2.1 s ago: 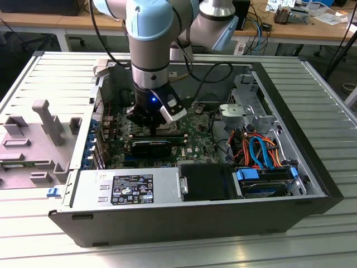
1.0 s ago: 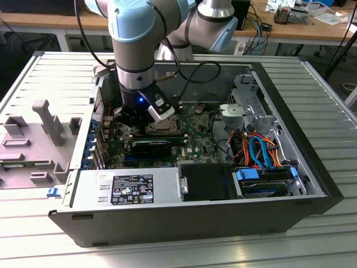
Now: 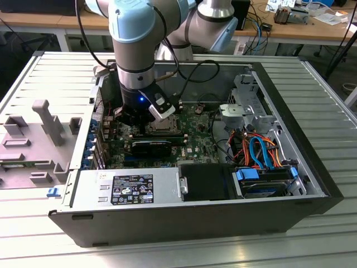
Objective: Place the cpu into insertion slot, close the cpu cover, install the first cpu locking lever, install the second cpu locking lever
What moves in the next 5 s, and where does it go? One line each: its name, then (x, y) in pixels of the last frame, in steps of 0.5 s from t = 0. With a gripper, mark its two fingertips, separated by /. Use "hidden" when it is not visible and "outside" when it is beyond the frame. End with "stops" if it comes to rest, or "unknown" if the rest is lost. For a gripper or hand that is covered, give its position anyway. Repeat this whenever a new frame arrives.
gripper: (142, 131)/(142, 131) (143, 132)/(142, 132) (143, 131)/(142, 131) (143, 131)/(142, 131) (142, 125)/(142, 125) (142, 119)/(142, 119) (142, 116)/(142, 116) (142, 121)/(142, 121) (143, 122)/(143, 122) (144, 120)/(144, 120) (147, 119)/(147, 119)

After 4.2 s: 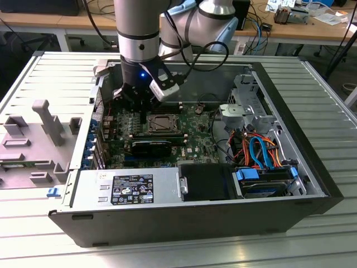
gripper: (144, 122)/(143, 122) (144, 119)/(144, 119) (150, 119)/(150, 119) (161, 120)/(161, 120) (162, 121)/(161, 121) (165, 122)/(165, 122) (168, 122)/(168, 122) stops

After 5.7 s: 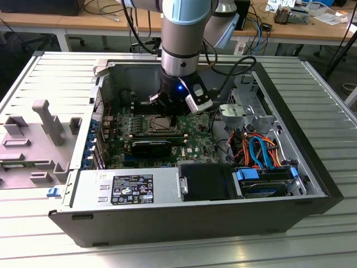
gripper: (173, 124)/(173, 124) (173, 128)/(173, 128) (174, 131)/(173, 131) (168, 133)/(167, 133) (161, 134)/(160, 134) (154, 133)/(154, 133) (151, 133)/(151, 133) (146, 133)/(145, 133) (145, 131)/(145, 131) (145, 127)/(145, 127) (146, 124)/(146, 124)

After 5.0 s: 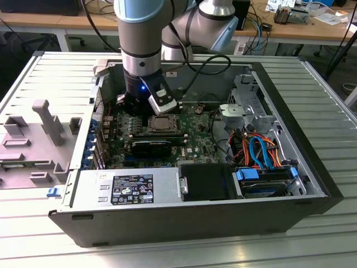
gripper: (146, 124)/(146, 124) (146, 121)/(146, 121) (147, 120)/(147, 120) (155, 120)/(155, 120) (165, 119)/(164, 119) (172, 122)/(172, 122) (174, 125)/(174, 125) (174, 129)/(174, 129) (174, 131)/(174, 131) (173, 133)/(173, 133) (166, 133)/(166, 133)

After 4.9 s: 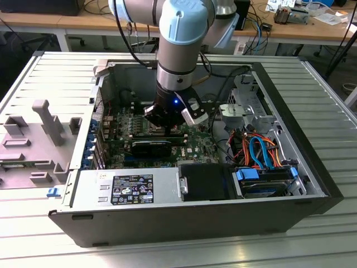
gripper: (168, 133)/(168, 133) (160, 133)/(160, 134) (154, 134)/(154, 134) (146, 134)/(146, 134) stops

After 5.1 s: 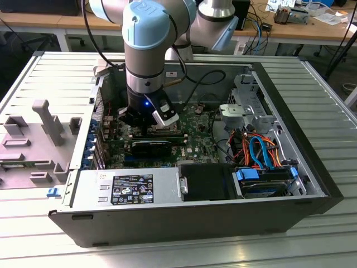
gripper: (144, 133)/(144, 133) (145, 134)/(144, 134) (147, 132)/(146, 132) (155, 132)/(155, 132) (160, 131)/(160, 131) (162, 127)/(161, 127) (162, 121)/(162, 121) (163, 116)/(162, 116) (163, 121)/(163, 121) (163, 120)/(162, 120) (165, 116)/(164, 116)

